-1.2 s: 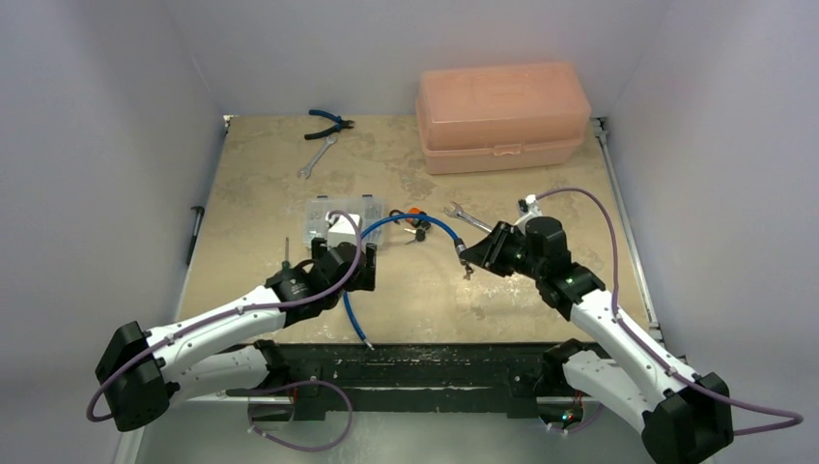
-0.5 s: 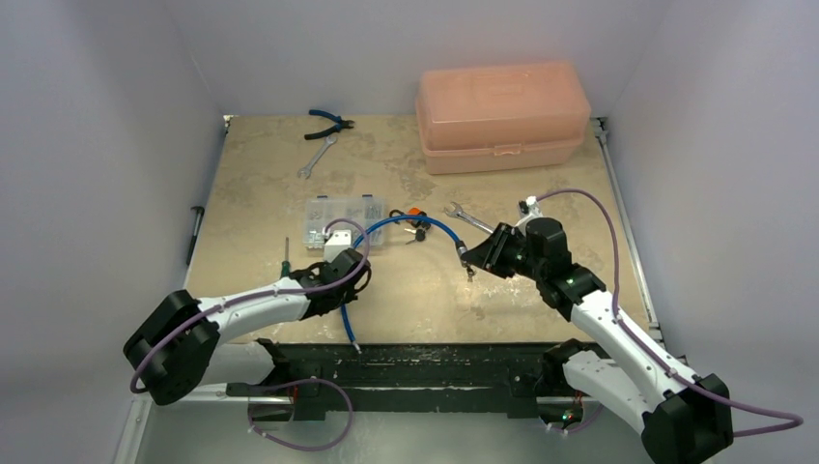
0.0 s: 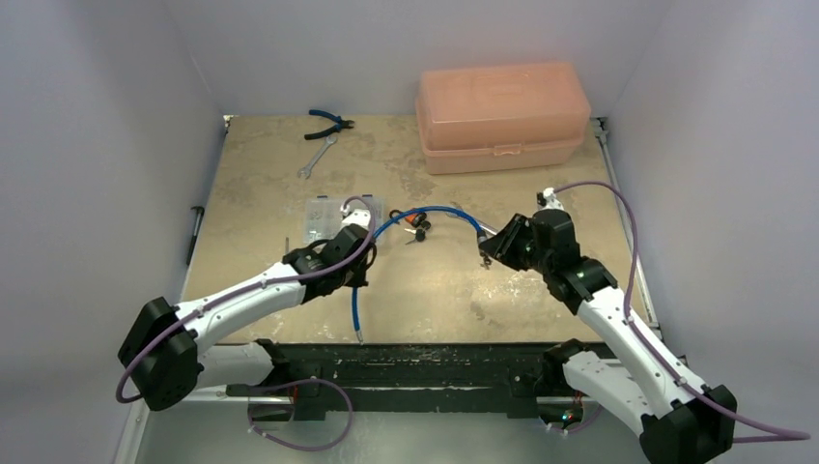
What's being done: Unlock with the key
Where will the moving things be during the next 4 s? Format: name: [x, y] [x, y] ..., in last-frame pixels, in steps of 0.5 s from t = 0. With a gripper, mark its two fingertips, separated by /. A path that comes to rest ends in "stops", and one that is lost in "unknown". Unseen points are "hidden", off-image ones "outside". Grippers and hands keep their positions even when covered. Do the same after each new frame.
blue cable lock: [401, 251] [411, 272] [426, 255] [423, 236] [414, 241] stops
small silver keys: [486, 261] [500, 292] [529, 311] [513, 297] [506, 284] [504, 275] stops
clear plastic organizer box: [344, 220] [344, 220] [340, 219] [329, 215] stops
orange padlock with keys: [412, 220] [412, 220] [410, 211] [402, 199] stops
robot's left gripper: [361, 273]/[362, 274] [368, 292]/[369, 293] [375, 255]/[377, 256] [366, 237]/[367, 238] [354, 254]/[355, 254] [330, 257]/[365, 262] [294, 195]/[337, 199] [266, 218]/[309, 215] [269, 218]/[312, 216]
robot's right gripper: [483, 245]/[489, 248] [498, 275]/[503, 279] [489, 269]/[489, 269] [476, 254]/[476, 254] [479, 244]/[480, 245] [479, 234]/[502, 238] [506, 195]/[537, 195] [525, 211]/[558, 212] [527, 213]/[559, 215]

